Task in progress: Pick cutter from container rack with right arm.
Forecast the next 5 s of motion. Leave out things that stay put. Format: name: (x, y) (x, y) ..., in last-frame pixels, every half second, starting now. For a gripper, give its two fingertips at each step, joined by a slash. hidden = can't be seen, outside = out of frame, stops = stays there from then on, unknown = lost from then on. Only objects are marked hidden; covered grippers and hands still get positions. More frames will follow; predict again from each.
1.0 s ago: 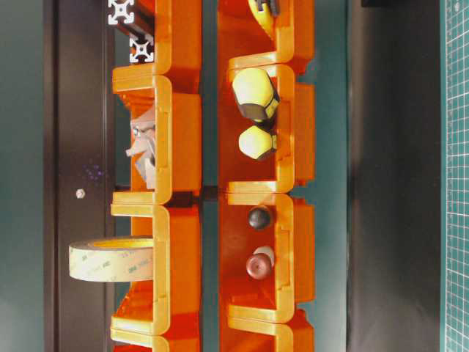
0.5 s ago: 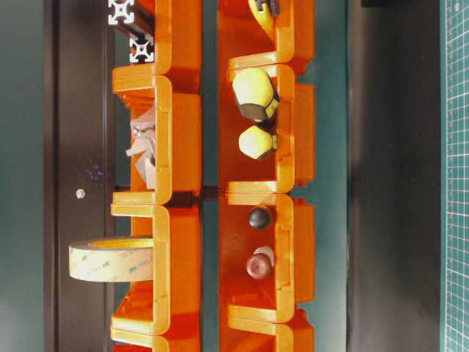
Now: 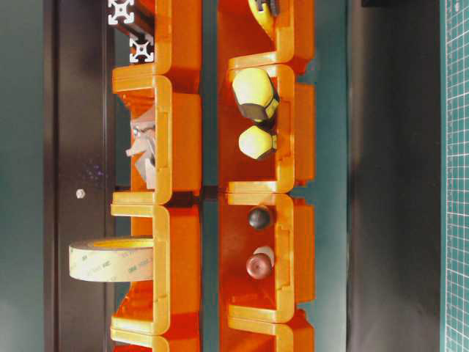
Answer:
yellow utility cutter: (265, 12) (265, 12) (265, 12) (264, 13) (264, 13) (263, 14) (262, 11) (232, 6) hidden hidden hidden

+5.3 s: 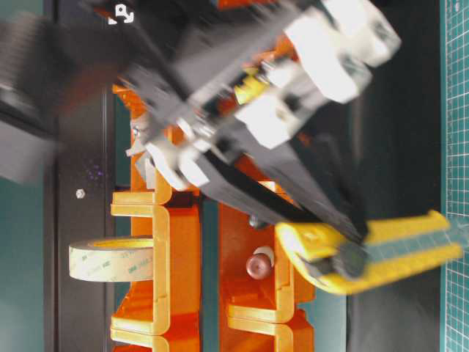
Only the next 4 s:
yellow utility cutter: (363, 254) (408, 262) (436, 237) hidden hidden hidden hidden hidden hidden
black robot gripper: (337, 238)/(362, 241) (388, 253)/(415, 249) (429, 230)/(459, 218) outside outside (234, 113)/(257, 100) (178, 21)/(193, 15) outside outside

